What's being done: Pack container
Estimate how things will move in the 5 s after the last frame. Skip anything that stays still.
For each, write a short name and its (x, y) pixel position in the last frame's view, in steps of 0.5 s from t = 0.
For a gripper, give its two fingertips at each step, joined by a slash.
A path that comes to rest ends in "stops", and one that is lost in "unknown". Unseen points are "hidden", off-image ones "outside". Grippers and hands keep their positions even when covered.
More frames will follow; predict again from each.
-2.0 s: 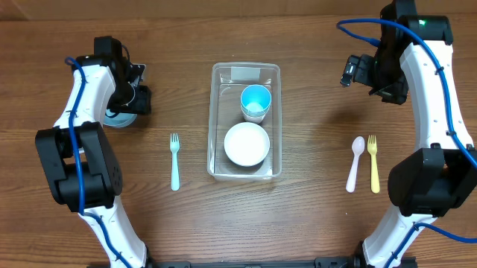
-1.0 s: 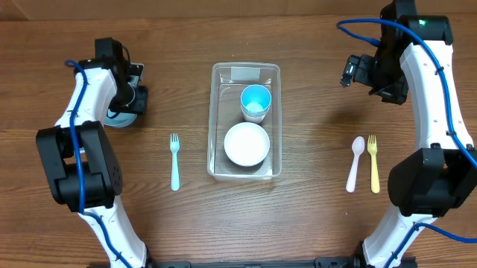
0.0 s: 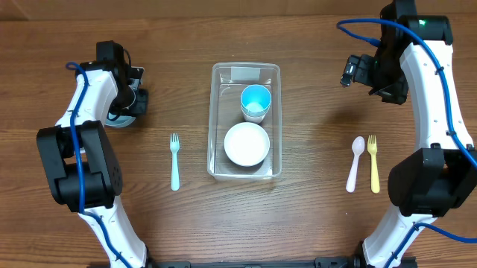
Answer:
light blue bowl: (118, 111) (118, 111) (121, 105) (145, 94) (206, 108) (249, 117) (245, 110) (243, 113) (247, 139) (247, 144) (246, 145)
robot's left gripper: (137, 111)/(140, 111) (137, 111)/(137, 111) (133, 103)/(133, 103) (165, 77)/(165, 77) (244, 104)/(244, 104) (278, 133)/(278, 133) (276, 129)/(276, 130) (256, 122)/(256, 123) (258, 144)/(258, 144) (267, 146)/(267, 146) (260, 146)/(261, 146)

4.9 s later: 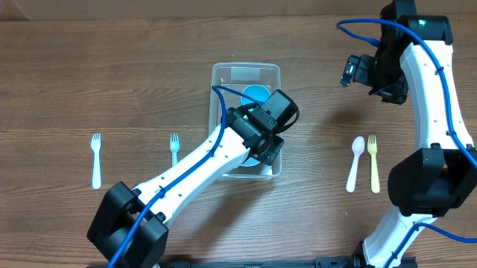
mint green fork: (175, 162) (175, 162) (175, 162) (175, 162) (175, 162) (175, 162) (175, 162) (175, 162) (175, 162) (177, 149) (180, 127)
robot's left gripper: (260, 146)/(261, 146) (259, 146)/(268, 151) (260, 150)/(267, 155) (261, 149)/(268, 153) (259, 158)/(261, 159) (247, 139)/(257, 145) (148, 134)/(174, 131) (163, 167)/(182, 163) (167, 161)/(182, 160) (172, 160)/(174, 160) (171, 143)/(172, 143)

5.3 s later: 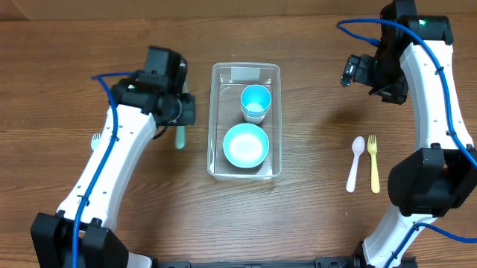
mint green fork: (182, 114) (215, 105) (226, 115) (230, 120) stops
light blue fork: (96, 161) (96, 161) (96, 161) hidden (96, 161) (96, 161) (96, 161) (99, 161) (102, 161) (104, 161) (108, 155)
robot's left gripper: (183, 113)/(184, 113) (216, 101)/(217, 101) (227, 97)/(228, 97) (168, 96)/(196, 92) (97, 151)/(125, 138) (75, 175)/(102, 159) (74, 145)/(103, 136) (99, 143)/(112, 140) (102, 143)/(110, 141) (104, 140)/(119, 139) (108, 142)/(114, 142)

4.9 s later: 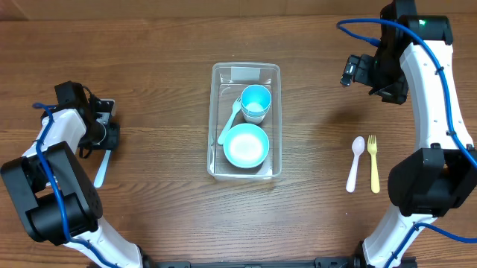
light blue fork: (105, 161) (120, 131) (143, 104) (218, 93) (231, 108) (237, 116) stops
robot's left gripper: (107, 142)/(116, 142) (108, 129)/(114, 129) (148, 81)/(154, 83) (219, 71)/(226, 72) (216, 73)/(241, 72) (159, 77)/(193, 67) (119, 90)/(154, 76) stops
robot's right gripper: (345, 87)/(382, 99) (345, 87)/(382, 99) (345, 87)/(382, 99) (345, 87)/(382, 99) (345, 87)/(382, 99) (345, 87)/(382, 99) (345, 87)/(382, 99) (345, 79)/(381, 92) (342, 94)/(380, 105) (361, 129)/(403, 143) (335, 159)/(369, 172)

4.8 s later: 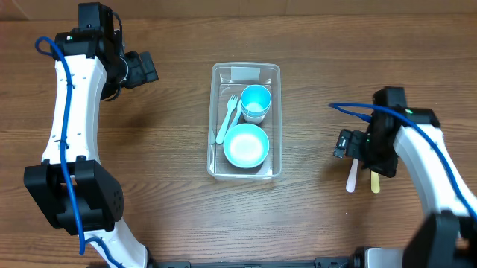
pale pink spoon: (355, 164) (355, 164) (355, 164) (355, 164) (353, 163) (351, 148) (306, 121) (252, 104) (231, 106) (243, 137) (253, 154)
robot's right gripper: (336, 155)/(371, 169) (338, 154)/(364, 164) (338, 160)/(360, 166) (346, 159)/(356, 162) (351, 160)/(354, 161) (350, 147)/(353, 148) (314, 103)/(317, 103) (248, 99)/(251, 99) (225, 101)/(227, 101) (213, 99)/(236, 99) (246, 109)/(273, 108)

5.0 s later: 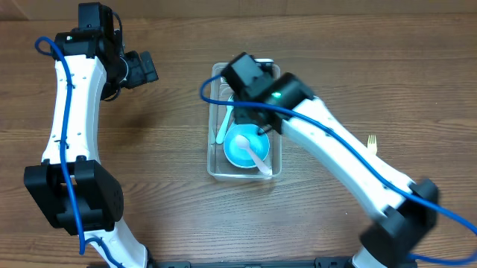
yellow fork: (373, 164) (373, 164) (373, 164) (373, 164) (373, 164) (370, 162) (367, 159) (367, 159) (358, 146) (334, 116) (283, 113)
robot's right gripper: (246, 109)/(273, 108) (297, 133)/(326, 131) (369, 139)/(398, 153) (369, 148)/(405, 162) (368, 167)/(384, 172) (366, 163)/(372, 165) (364, 159)/(370, 161) (364, 151)/(375, 156) (368, 156)/(371, 157) (340, 114)/(344, 115) (294, 91)/(301, 91)

